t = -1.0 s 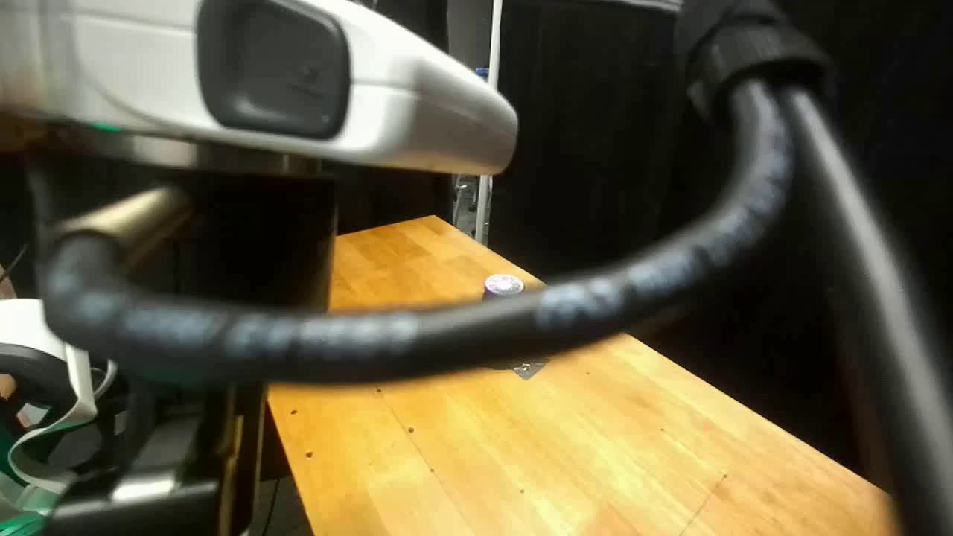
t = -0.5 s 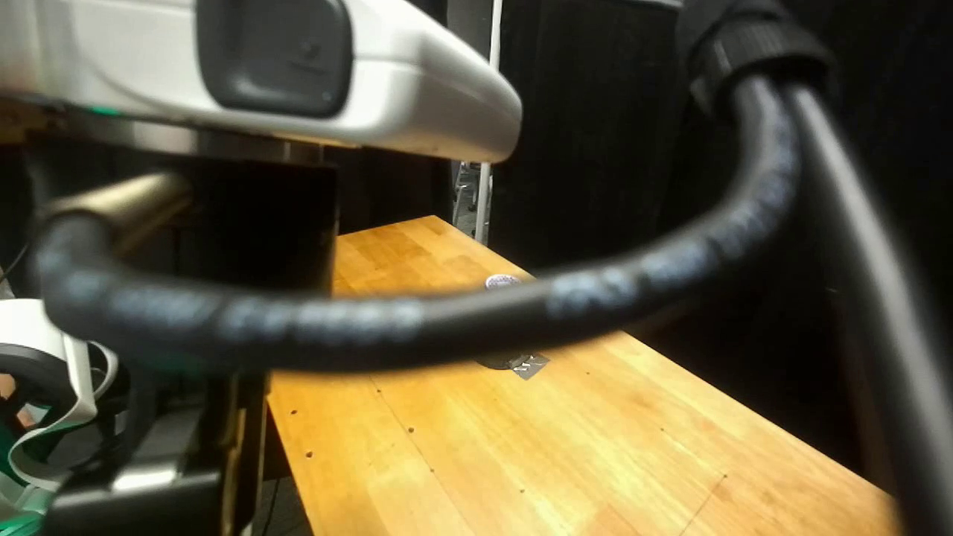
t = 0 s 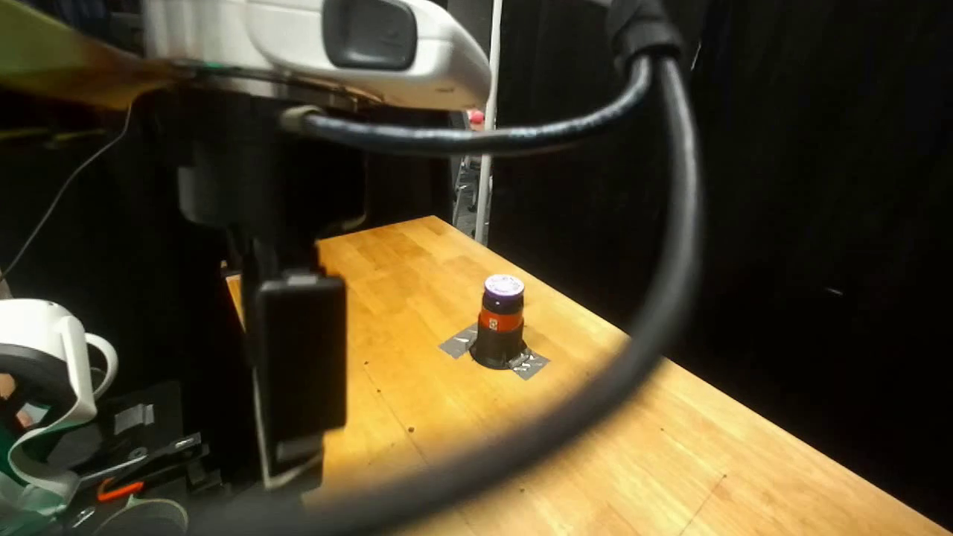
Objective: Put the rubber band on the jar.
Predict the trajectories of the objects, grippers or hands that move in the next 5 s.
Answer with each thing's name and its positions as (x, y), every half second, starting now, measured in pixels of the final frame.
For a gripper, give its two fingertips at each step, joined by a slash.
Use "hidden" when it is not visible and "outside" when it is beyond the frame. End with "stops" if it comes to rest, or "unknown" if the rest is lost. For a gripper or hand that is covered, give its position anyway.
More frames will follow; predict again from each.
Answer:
white rubber band: (277, 441) (360, 274) (423, 248) (460, 253) (481, 263) (506, 275) (515, 291) (523, 294) (528, 297) (508, 300) (489, 310)
gripper: (288, 507)/(272, 398) (381, 285)/(332, 262) (453, 261)/(413, 243) (481, 264)/(446, 244) (498, 277)/(464, 257) (528, 287)/(493, 266) (531, 306)/(497, 284) (534, 307)/(501, 285) (547, 312)/(515, 288) (526, 314)/(493, 288) (506, 322)/(472, 294)

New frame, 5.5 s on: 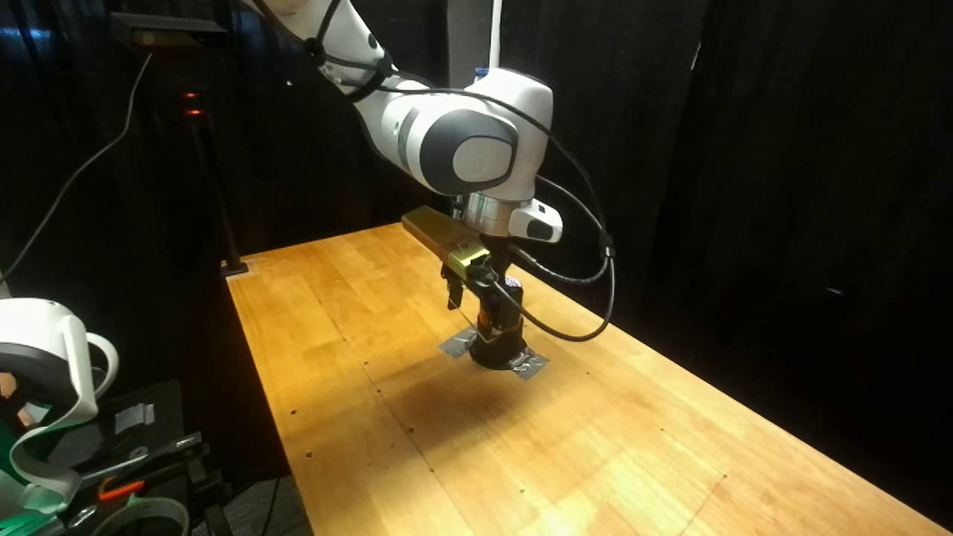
white rubber band: (471, 320) (473, 337) (479, 337) (496, 324) (500, 319) (497, 316) (493, 313) (491, 310) stops
gripper: (488, 343)/(454, 310) (482, 356)/(449, 323) (487, 357)/(456, 324) (493, 361)/(466, 329) (491, 363)/(466, 331) (482, 355)/(468, 338) (476, 331)/(474, 329) (479, 321)/(476, 318) (476, 318)/(473, 315) (472, 308)/(469, 304) (472, 305)/(468, 301)

